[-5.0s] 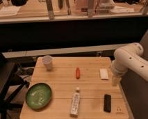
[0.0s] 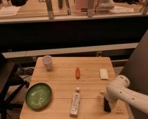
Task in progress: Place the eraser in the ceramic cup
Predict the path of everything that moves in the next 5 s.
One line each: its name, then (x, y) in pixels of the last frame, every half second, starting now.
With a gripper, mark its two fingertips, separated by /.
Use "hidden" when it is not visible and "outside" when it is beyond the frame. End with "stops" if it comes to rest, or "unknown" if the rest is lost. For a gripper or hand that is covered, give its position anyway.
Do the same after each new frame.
robot's right gripper: (113, 109)/(101, 94) (114, 110)/(102, 95) (115, 111)/(102, 96) (116, 111)/(102, 96) (116, 111)/(103, 96) (116, 111)/(103, 97) (115, 110)/(103, 98) (115, 109)/(104, 98) (111, 104)/(108, 101) (111, 103)/(107, 100) (110, 101)/(106, 97)

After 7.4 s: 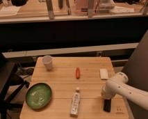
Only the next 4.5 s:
black rectangular eraser: (107, 103) (107, 103) (107, 103) (107, 103) (107, 103) (107, 103) (106, 102) (105, 99) (104, 95) (101, 91)
robot's right gripper: (108, 101)/(99, 94) (115, 104)/(100, 92) (119, 107)/(103, 94) (116, 108)/(101, 96) (113, 109)/(99, 97) (110, 106)/(103, 100) (107, 103)/(106, 102) (106, 100)/(105, 99) (105, 96)/(104, 95) (101, 91)/(100, 90)

